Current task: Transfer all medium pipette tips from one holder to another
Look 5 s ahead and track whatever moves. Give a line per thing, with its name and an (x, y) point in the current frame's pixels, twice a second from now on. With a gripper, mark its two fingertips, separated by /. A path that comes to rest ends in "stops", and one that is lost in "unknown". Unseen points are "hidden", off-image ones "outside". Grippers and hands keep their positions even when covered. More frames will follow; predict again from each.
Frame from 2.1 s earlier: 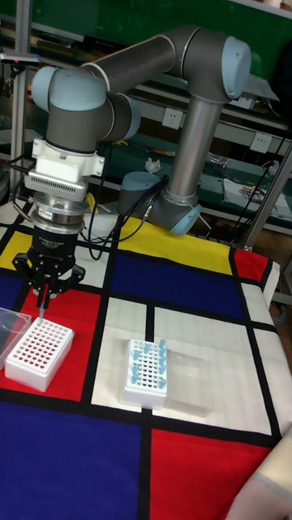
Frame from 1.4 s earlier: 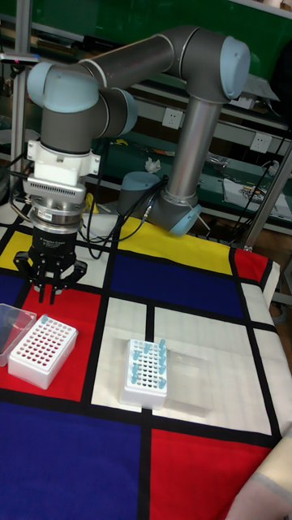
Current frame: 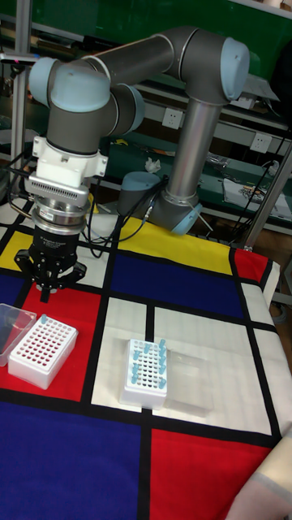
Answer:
black two-finger gripper: (42, 301)/(46, 302) (59, 309)/(63, 310) (73, 316)/(77, 317) (103, 322)/(107, 323) (133, 328)/(136, 328) (151, 330)/(155, 332) (161, 331)/(167, 334) (164, 334)/(174, 337) (166, 338)/(178, 341) (162, 342)/(176, 345) (160, 342)/(173, 345)

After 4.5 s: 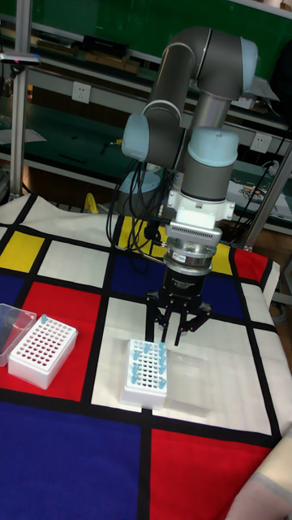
blue pipette tip: (162, 345) (162, 345) (162, 345) (161, 344) (160, 344) (159, 344) (158, 342) (156, 340) (154, 335) (150, 327) (146, 319)
blue pipette tip: (147, 349) (147, 349) (147, 349) (147, 349) (146, 349) (146, 349) (144, 349) (142, 349) (141, 349) stops
black two-finger gripper: (162, 342)/(176, 345) (160, 342)/(173, 345) (157, 341)/(171, 344) (156, 342)/(168, 345) (155, 343)/(166, 345) (154, 343)/(163, 346) (154, 341)/(162, 343) (153, 338)/(161, 340) (151, 332)/(159, 334) (148, 323)/(155, 325) (145, 314)/(152, 316)

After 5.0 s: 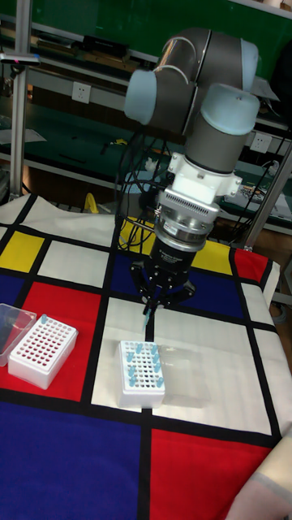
blue pipette tip: (146, 319) (119, 315) (96, 312) (80, 313) (63, 313) (66, 315) (68, 316) (70, 317) (70, 318) stops
black two-finger gripper: (145, 314)/(152, 316) (116, 309)/(124, 311) (93, 307)/(100, 309) (77, 308)/(84, 310) (60, 309)/(68, 311) (62, 310)/(70, 312) (65, 311)/(72, 313) (67, 312)/(74, 314) (67, 312)/(75, 315) stops

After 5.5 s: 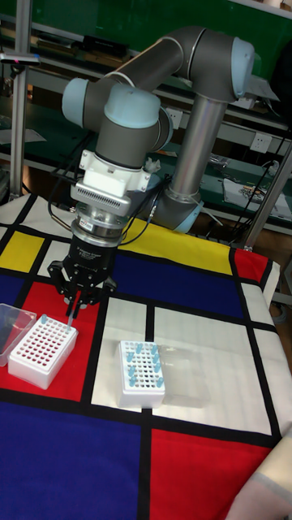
white pipette tip holder with clear lid: (42, 350) (45, 350) (47, 350) stops
blue pipette tip: (71, 321) (72, 323) (72, 325) stops
black two-finger gripper: (67, 316)/(75, 318) (68, 315)/(77, 318) (69, 314)/(79, 317) (71, 313)/(82, 316) (79, 316)/(87, 318) (89, 319)/(95, 320) (106, 326)/(114, 328) (124, 333)/(133, 335) (137, 340)/(149, 342) (137, 344)/(148, 346) (136, 348)/(147, 351)

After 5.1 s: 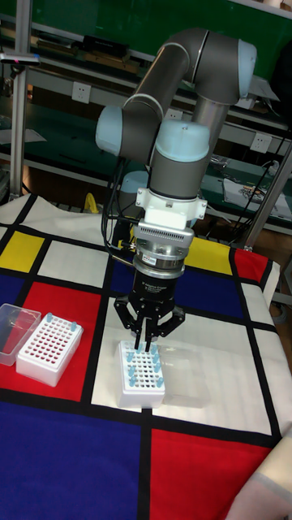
black two-finger gripper: (136, 349)/(147, 351) (135, 347)/(146, 350) (134, 345)/(145, 348) (133, 346)/(145, 348) (132, 347)/(146, 350) (132, 348)/(145, 351) (131, 349)/(143, 351) (131, 349)/(141, 352) (132, 350)/(142, 352) (136, 350)/(145, 353) (137, 351)/(146, 354)

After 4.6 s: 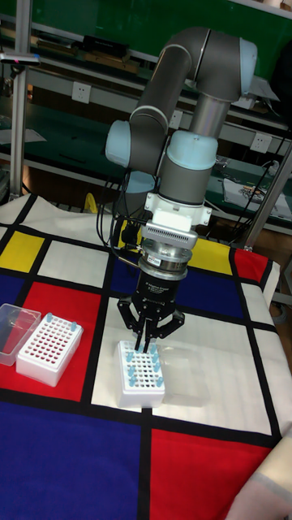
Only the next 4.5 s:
white pipette tip holder with clear lid: (141, 374) (142, 375) (140, 374) (138, 372) (136, 370) (131, 368) (127, 367) stops
blue pipette tip: (141, 349) (142, 350) (140, 349) (137, 347) (134, 346) (130, 341) (126, 337) (123, 330) (114, 318) (104, 310)
black two-finger gripper: (136, 350)/(145, 353) (137, 352)/(146, 354) (135, 351)/(143, 353) (133, 349)/(140, 351) (130, 347)/(137, 348) (127, 341)/(134, 343) (124, 335)/(131, 337) (121, 327)/(128, 329) (113, 317)/(120, 319) (103, 309)/(110, 311)

